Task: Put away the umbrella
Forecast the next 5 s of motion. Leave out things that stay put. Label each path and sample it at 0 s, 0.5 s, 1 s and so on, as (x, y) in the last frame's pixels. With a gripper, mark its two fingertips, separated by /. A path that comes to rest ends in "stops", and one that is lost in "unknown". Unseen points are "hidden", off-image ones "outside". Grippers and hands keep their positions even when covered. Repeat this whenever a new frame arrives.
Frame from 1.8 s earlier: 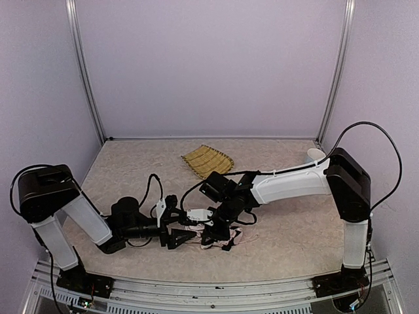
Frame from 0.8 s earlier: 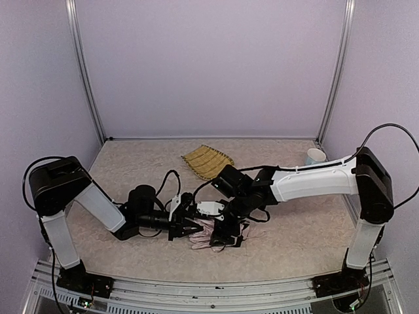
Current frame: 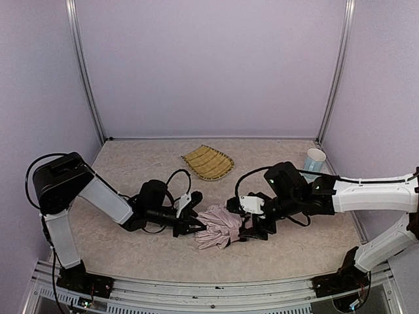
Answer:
pink and black folding umbrella: (227, 226) (228, 227) (218, 226) (216, 228) (215, 229) (223, 229) (230, 234) (235, 240) (239, 247) (239, 253) (241, 253)
robot's left gripper: (204, 224)/(205, 227) (205, 224)/(205, 228) (187, 217)/(192, 233) (202, 211)/(204, 237) (208, 213)/(206, 239) (210, 230)/(209, 236) (218, 240)/(217, 246) (225, 245)/(224, 251) (221, 246)/(220, 252) (223, 254)/(221, 260) (226, 258)/(224, 264)
robot's right gripper: (239, 236)/(239, 211) (232, 241)/(228, 218) (221, 238)/(220, 223) (222, 238)/(222, 225) (222, 237)/(222, 225) (228, 224)/(233, 204) (245, 177)/(257, 169) (236, 213)/(253, 207) (227, 223)/(227, 223) (232, 181)/(232, 181) (241, 186)/(248, 184)

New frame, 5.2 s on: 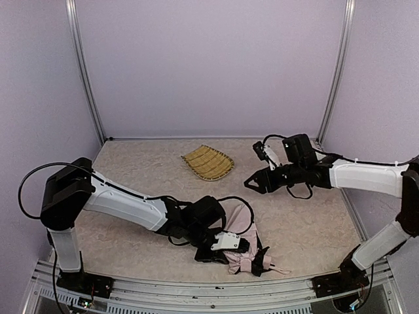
pink and black folding umbrella: (241, 252) (243, 246) (242, 244) (239, 239) (236, 235) (235, 233) (237, 226) (237, 217) (219, 186) (211, 154) (212, 147)
robot's left gripper: (228, 256)/(226, 262) (228, 254)/(227, 258) (226, 253)/(225, 256) (223, 249)/(223, 252) (209, 221)/(210, 234) (223, 223)/(223, 242) (228, 222)/(228, 237) (228, 222)/(229, 229) (203, 200)/(207, 208) (189, 149)/(195, 157) (196, 157)/(200, 166)
robot's right gripper: (245, 184)/(254, 180) (260, 215)/(265, 193) (254, 258)/(248, 229) (247, 253)/(244, 238) (245, 243)/(243, 234) (244, 239)/(242, 231) (247, 231)/(247, 221) (250, 227)/(250, 203) (252, 210)/(258, 185) (246, 202)/(251, 179) (234, 193)/(236, 177)

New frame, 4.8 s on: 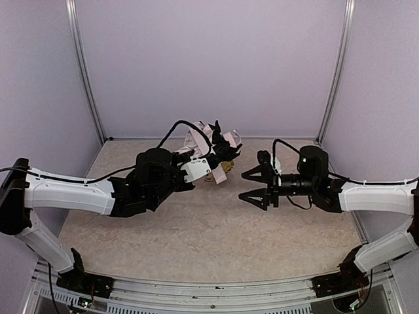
pink and black folding umbrella: (212, 145) (211, 150) (211, 153) (210, 136) (214, 123) (231, 132) (242, 167) (240, 186) (234, 198) (233, 210) (234, 217)
robot's left gripper: (192, 152)/(197, 162) (197, 159)/(201, 168) (198, 160)/(201, 170) (186, 150)/(191, 156) (198, 131)/(204, 136) (215, 134)/(218, 142) (225, 177)/(224, 185) (227, 193)/(226, 198) (223, 206)/(222, 210) (222, 221)/(223, 223) (224, 222)/(225, 224)
robot's right gripper: (240, 196)/(243, 176) (223, 188)/(224, 178) (217, 188)/(217, 188) (217, 197)/(217, 197) (230, 214)/(230, 214) (234, 173)/(234, 173) (232, 118)/(232, 118) (229, 149)/(230, 149) (230, 172)/(230, 172) (228, 204)/(228, 204) (224, 215)/(224, 215)

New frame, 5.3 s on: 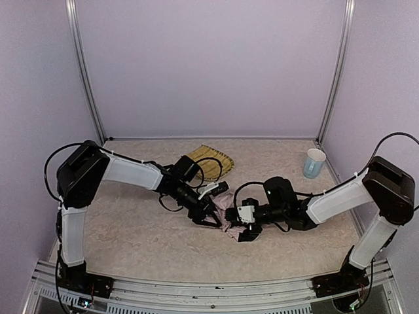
pink and black folding umbrella: (234, 218) (232, 217) (231, 217) (236, 221) (240, 222) (242, 222) (242, 222) (240, 225) (238, 227) stops
robot's left gripper: (219, 217)/(220, 225) (214, 187)/(215, 212) (219, 197)/(222, 216) (223, 211)/(225, 227) (226, 220)/(227, 228) (233, 216)/(234, 221) (230, 215)/(231, 219) (229, 217)/(229, 224) (222, 219)/(220, 231) (226, 206)/(231, 222) (228, 218)/(232, 238)
robot's right gripper: (226, 220)/(226, 220) (227, 223)/(227, 223) (229, 218)/(229, 218) (229, 209)/(229, 209) (229, 183)/(229, 183) (227, 188)/(227, 188) (230, 200)/(230, 200) (234, 230)/(234, 230) (232, 238)/(232, 238) (230, 242)/(230, 242) (231, 243)/(231, 243)

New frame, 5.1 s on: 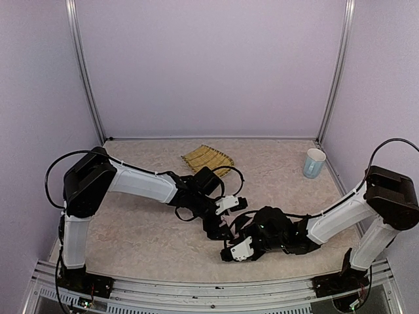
pink and black folding umbrella: (239, 229) (240, 228) (240, 227) (239, 228) (235, 225) (236, 227) (238, 227) (238, 226) (238, 217) (237, 212) (236, 209)
robot's left gripper: (228, 219)/(231, 238) (230, 225)/(231, 235) (229, 225)/(230, 235) (229, 226)/(229, 233) (227, 227)/(225, 234) (228, 222)/(227, 239) (223, 223)/(224, 239) (225, 228)/(226, 233) (222, 221)/(224, 225) (223, 217)/(226, 220) (223, 215)/(226, 218)
robot's right gripper: (231, 244)/(231, 243) (234, 250)/(230, 235) (238, 227)/(241, 196) (243, 239)/(239, 211) (236, 225)/(234, 214) (238, 234)/(236, 222) (240, 236)/(239, 226) (240, 232)/(240, 221) (241, 211)/(246, 187) (240, 218)/(247, 213) (229, 223)/(237, 220)

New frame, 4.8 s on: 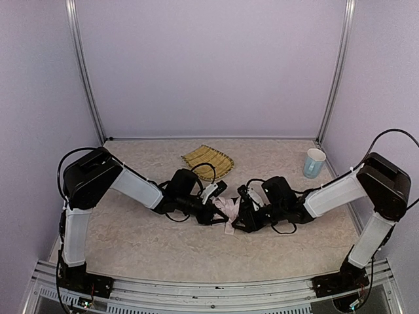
robot's left gripper: (224, 216)/(226, 220) (224, 215)/(226, 218) (224, 214)/(227, 219) (213, 206)/(221, 222) (183, 158)/(201, 175) (215, 197)/(222, 222) (219, 199)/(221, 224) (219, 185)/(222, 210) (220, 197)/(223, 222) (217, 203)/(221, 222) (221, 206)/(223, 213)
robot's right gripper: (233, 225)/(241, 221) (226, 226)/(228, 225) stops

